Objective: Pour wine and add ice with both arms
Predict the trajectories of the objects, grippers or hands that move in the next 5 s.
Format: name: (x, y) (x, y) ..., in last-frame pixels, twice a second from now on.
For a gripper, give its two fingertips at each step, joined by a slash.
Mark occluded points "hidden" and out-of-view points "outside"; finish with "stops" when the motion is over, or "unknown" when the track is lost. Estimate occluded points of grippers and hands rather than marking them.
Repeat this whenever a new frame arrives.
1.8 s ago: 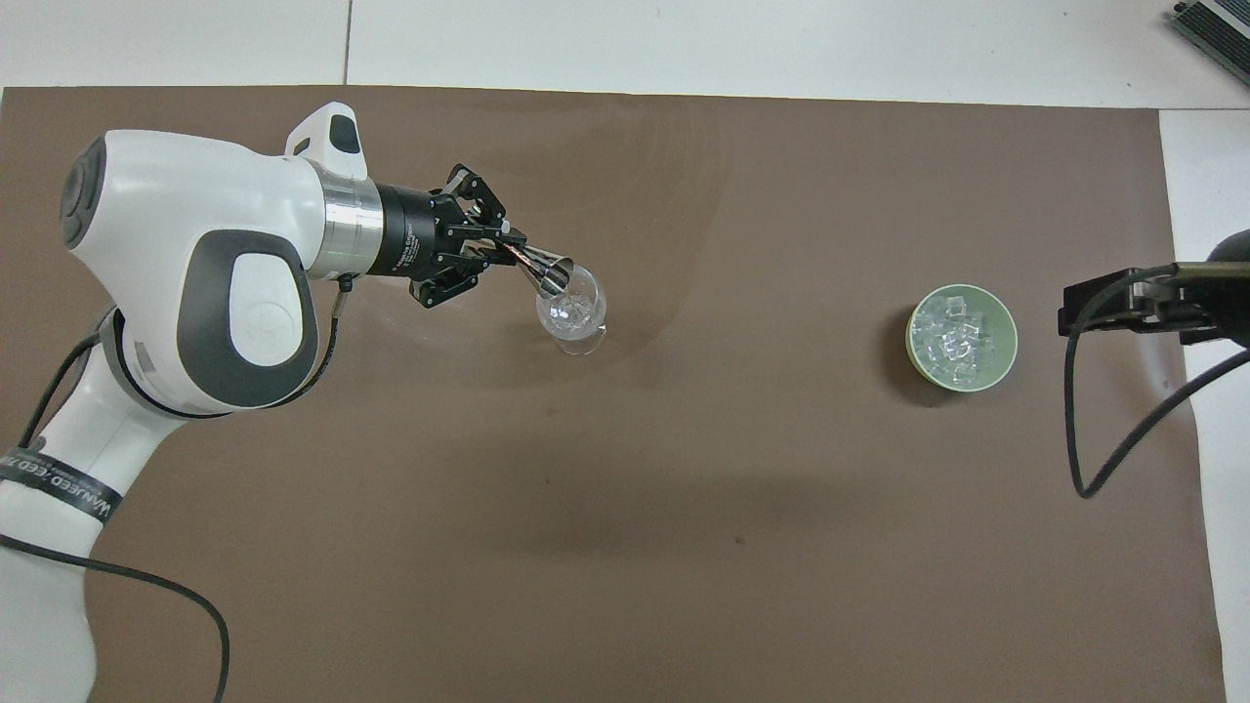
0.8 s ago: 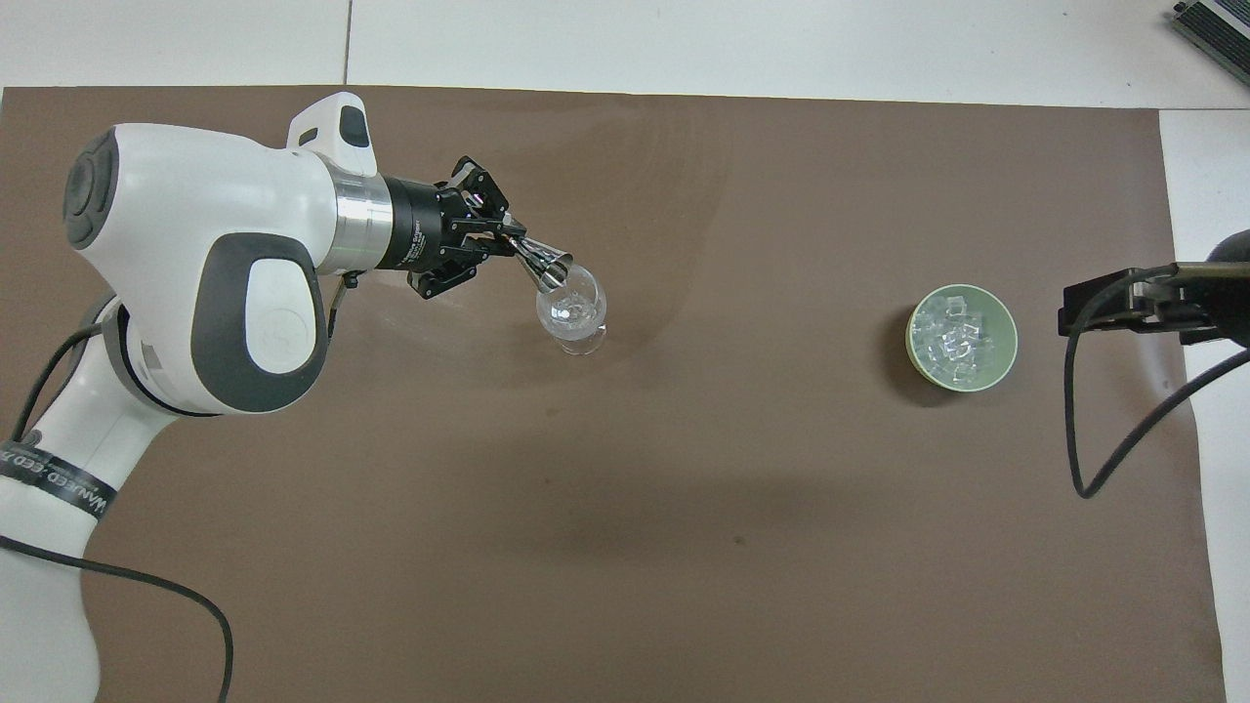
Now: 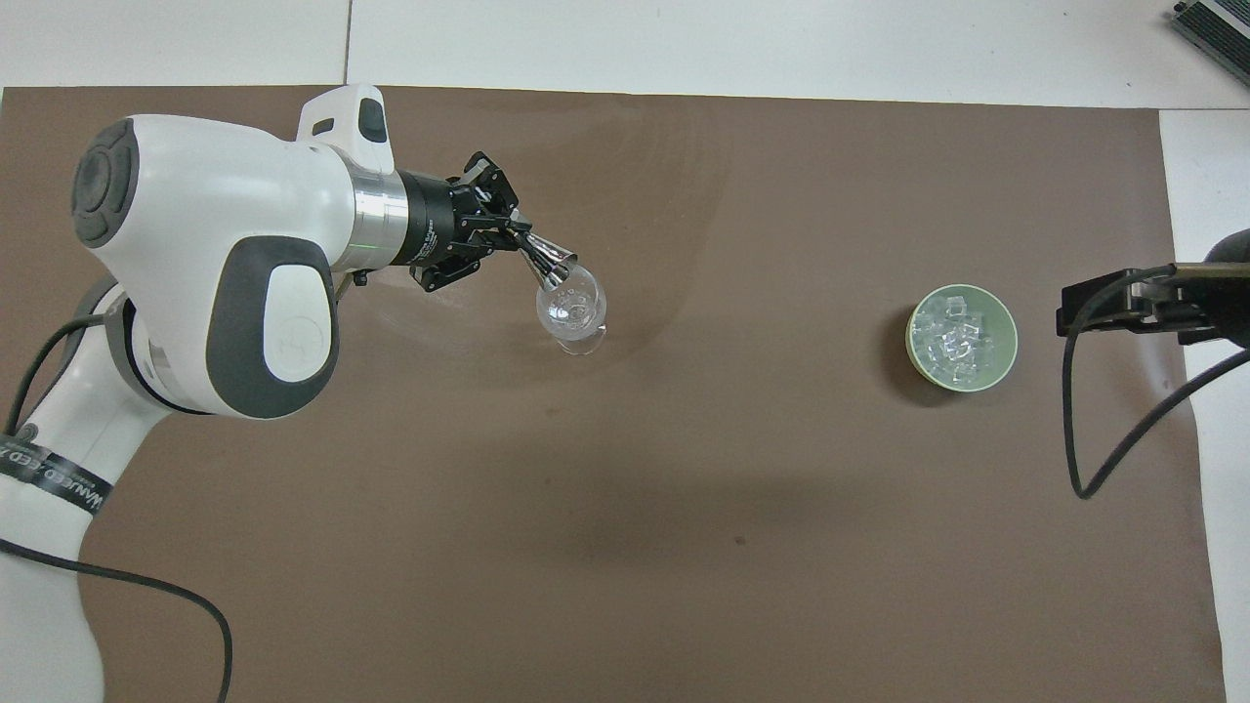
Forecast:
steel jigger: (537, 248) (537, 246) (540, 246) (539, 246) (541, 244) (491, 238) (390, 248) (287, 271) (243, 292) (227, 305) (228, 309)
robot's left gripper: (522, 220)/(512, 237) (522, 217)/(510, 233) (525, 218)/(513, 233) (522, 216)/(509, 232) (528, 218)/(515, 233) (479, 207)/(471, 226) (376, 222)/(374, 243) (280, 259)/(280, 279) (250, 285)/(251, 304) (238, 299)/(238, 317) (244, 308)/(244, 325)
robot's right gripper: (1180, 329)/(1067, 322) (1178, 329)/(1066, 322) (1178, 329)/(1066, 322) (1176, 331)/(1064, 324) (1170, 328)/(1060, 320) (1156, 316)/(1054, 310) (1110, 312)/(1017, 310) (1081, 323)/(998, 323) (1050, 321)/(972, 322) (1033, 325)/(958, 326) (1020, 335)/(947, 336)

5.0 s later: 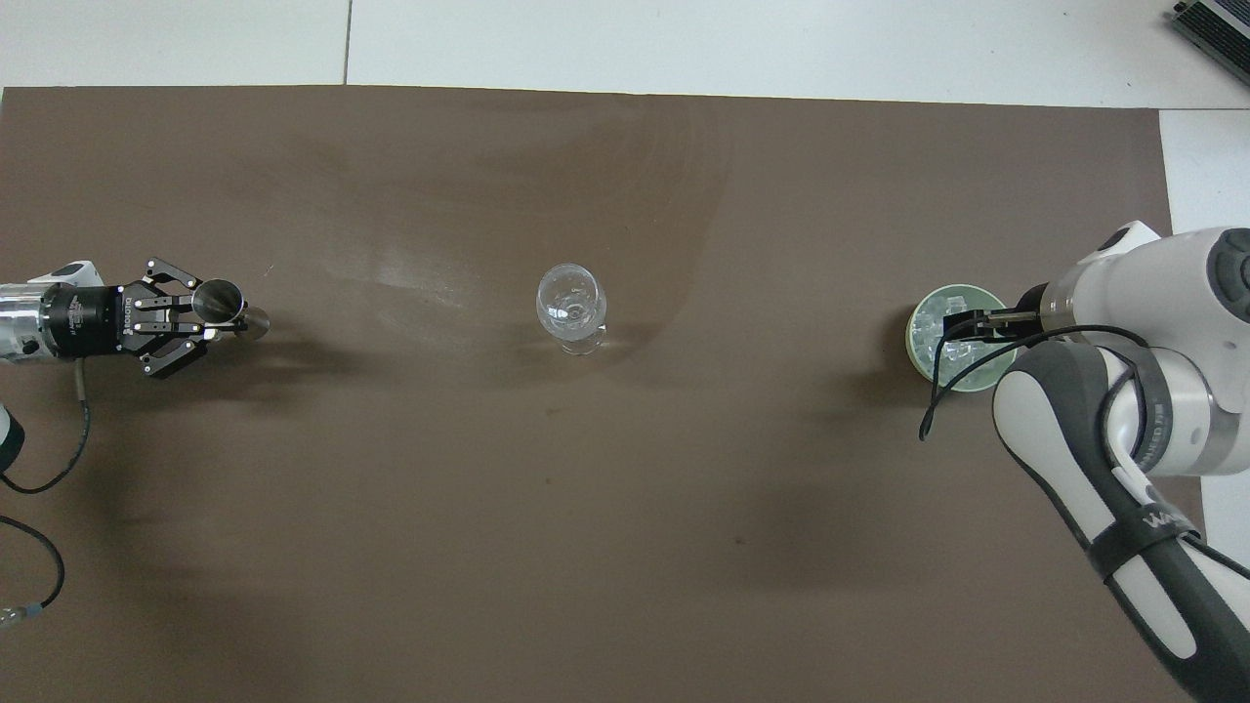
clear ice cube: hidden hidden hidden hidden hidden hidden (971, 318) (971, 307) (939, 287) (837, 282) (712, 283)
robot's right gripper: (1020, 335)/(947, 336) (1015, 331)/(943, 335) (999, 325)/(932, 332) (983, 333)/(936, 340) (970, 338)/(942, 343) (966, 338)/(948, 341) (975, 329)/(957, 332) (981, 319)/(962, 322) (918, 297)/(897, 298) (788, 296)/(766, 295) (688, 303)/(665, 300)

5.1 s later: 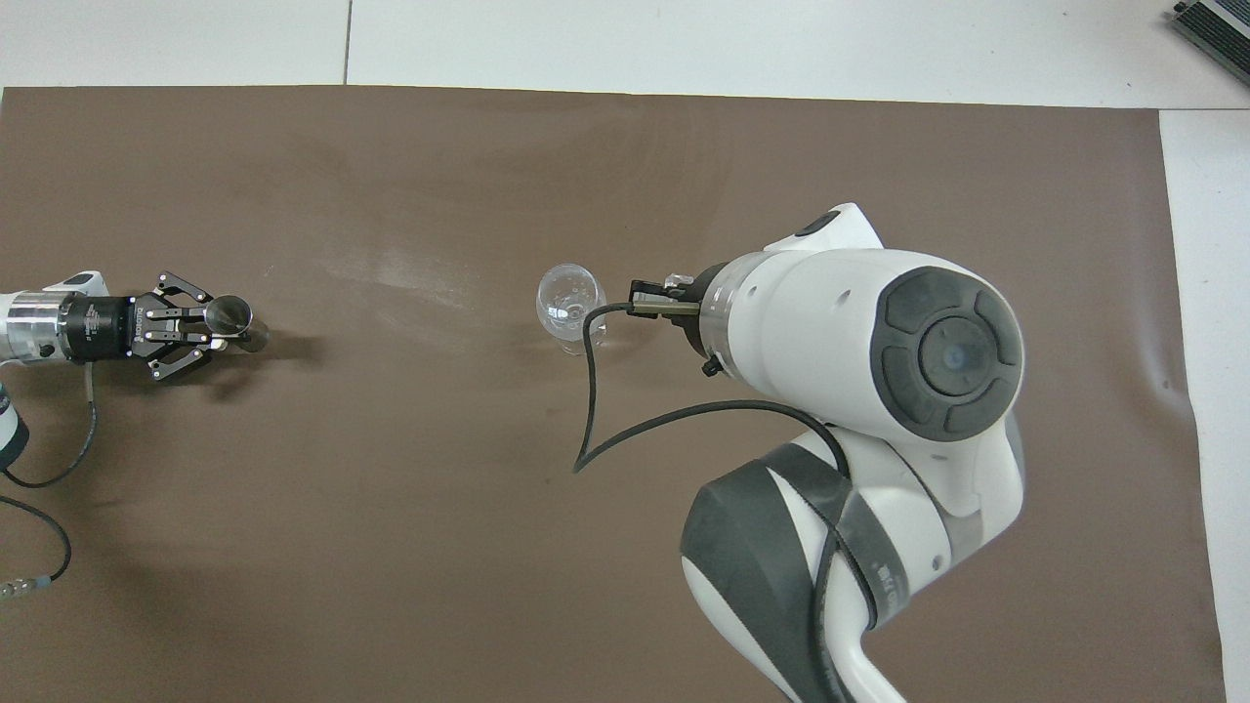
clear ice cube: (678, 283) (612, 293) (581, 299) hidden hidden hidden hidden (570, 309) stops
robot's left gripper: (246, 318)/(245, 334) (244, 317)/(244, 334) (243, 317)/(242, 333) (242, 316)/(241, 333) (241, 316)/(240, 332) (242, 311)/(241, 335) (222, 288)/(219, 348) (191, 270)/(184, 340) (165, 243)/(150, 319) (191, 234)/(164, 315) (222, 225)/(173, 303)
robot's right gripper: (668, 307)/(645, 303) (614, 314)/(591, 309) (575, 324)/(553, 321) (566, 318)/(544, 314) (572, 314)/(550, 311) (577, 312)/(555, 309) (601, 308)/(540, 300) (677, 273)/(594, 258) (875, 273)/(782, 256) (979, 333)/(874, 326) (1020, 326)/(914, 321)

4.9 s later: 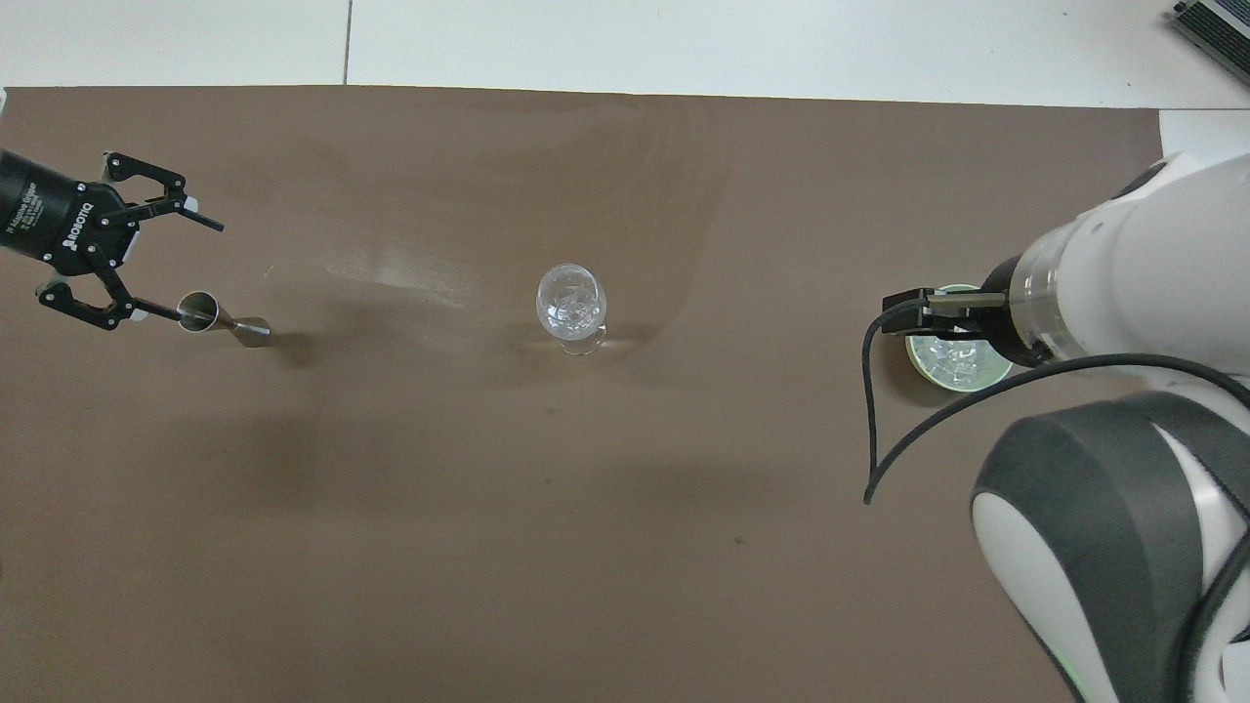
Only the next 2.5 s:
robot's left gripper: (222, 227)/(176, 306) (200, 222)/(135, 287) (168, 215)/(77, 264) (162, 229)/(68, 275) (149, 236)/(47, 269) (158, 259)/(47, 277)
robot's right gripper: (1016, 327)/(910, 322) (1068, 328)/(962, 321) (1158, 353)/(1051, 344) (1195, 358)/(1084, 349) (1194, 365)/(1083, 357) (1175, 378)/(1066, 371)

